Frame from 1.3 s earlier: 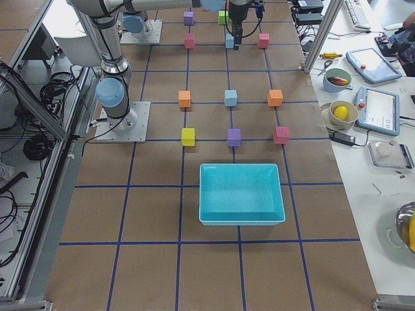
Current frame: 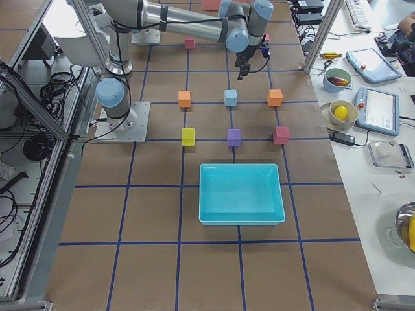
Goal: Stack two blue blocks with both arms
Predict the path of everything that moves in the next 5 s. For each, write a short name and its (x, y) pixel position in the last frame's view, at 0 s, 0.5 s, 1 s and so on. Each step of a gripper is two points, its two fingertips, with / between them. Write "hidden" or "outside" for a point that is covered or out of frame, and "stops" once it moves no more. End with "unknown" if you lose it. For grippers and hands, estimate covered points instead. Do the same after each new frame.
light blue block: (231, 98) (231, 98) (231, 98) (236, 89) (244, 75) (250, 66) stops
light blue block: hidden hidden (230, 41) hidden hidden hidden hidden (239, 37) (245, 44) (251, 51) (255, 56)
left gripper: (239, 80)/(245, 76) (236, 90)/(240, 84) (233, 99)/(235, 93) (237, 92)/(239, 87) (245, 78)/(247, 73) (251, 68)/(253, 63) (254, 64)/(256, 59) (257, 61)/(258, 55) (247, 59)/(247, 53) (236, 57)/(237, 52) (230, 56)/(230, 50)
right gripper: outside outside (237, 33)/(237, 28) (235, 36)/(235, 31) (233, 40)/(233, 35) (233, 42)/(233, 37) (237, 40)/(237, 36) (240, 39)/(240, 35) (247, 47)/(247, 42) (253, 54)/(253, 49) (256, 59)/(256, 54)

